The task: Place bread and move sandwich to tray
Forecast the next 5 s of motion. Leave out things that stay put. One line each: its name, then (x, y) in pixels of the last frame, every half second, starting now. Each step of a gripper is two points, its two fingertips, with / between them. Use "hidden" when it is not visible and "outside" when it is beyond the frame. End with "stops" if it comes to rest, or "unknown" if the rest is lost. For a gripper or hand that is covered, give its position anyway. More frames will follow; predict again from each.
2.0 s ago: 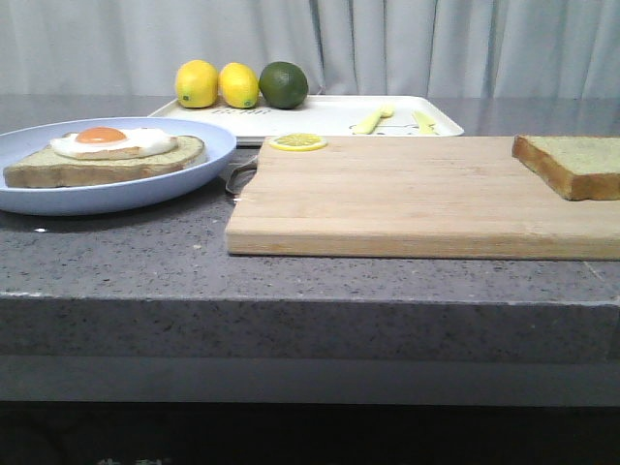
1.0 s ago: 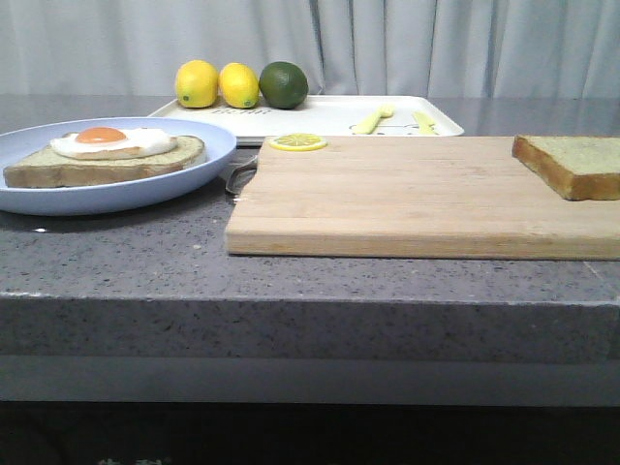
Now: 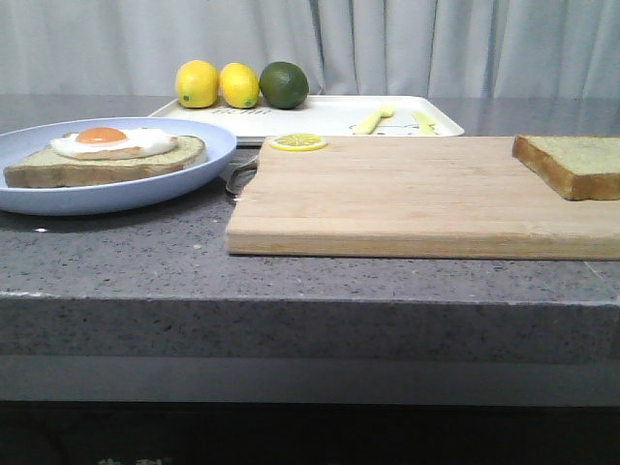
plain bread slice: (585, 167) (585, 167) (585, 167) (585, 167) (585, 167) (585, 167) (585, 167) (585, 167) (584, 164) (582, 159) (581, 155)

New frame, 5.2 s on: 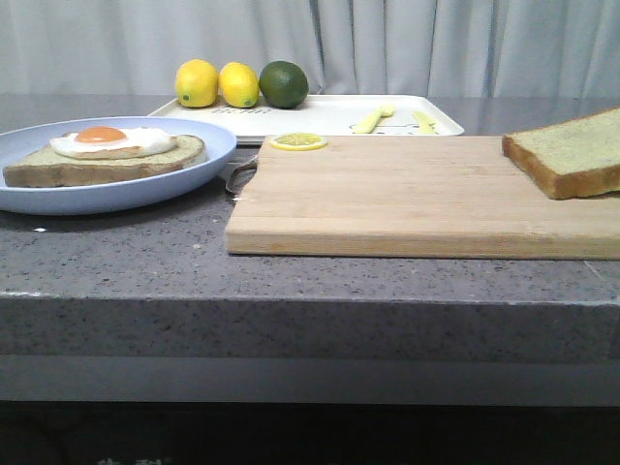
plain bread slice: (580, 153) (430, 80) (279, 8) (193, 52) (106, 97) (92, 110) (96, 116) (99, 121) stops

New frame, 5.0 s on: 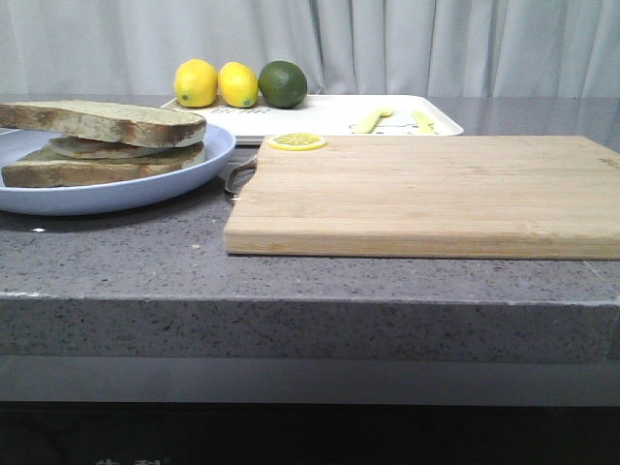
plain bread slice: (100, 122) (108, 114) (117, 106) (134, 74) (207, 38) (231, 64) (234, 75) (235, 81) stops
blue plate: (99, 167) (103, 159) (107, 151) (120, 118) (195, 76) (223, 98) (226, 108) (226, 113) stops
bread slice with fried egg: (107, 159) (111, 153) (116, 146) (131, 116) (205, 75) (231, 94) (235, 102) stops
left gripper: outside outside outside (23, 86)/(10, 99) (108, 61)/(92, 68) (146, 99)/(131, 105) outside outside outside outside outside

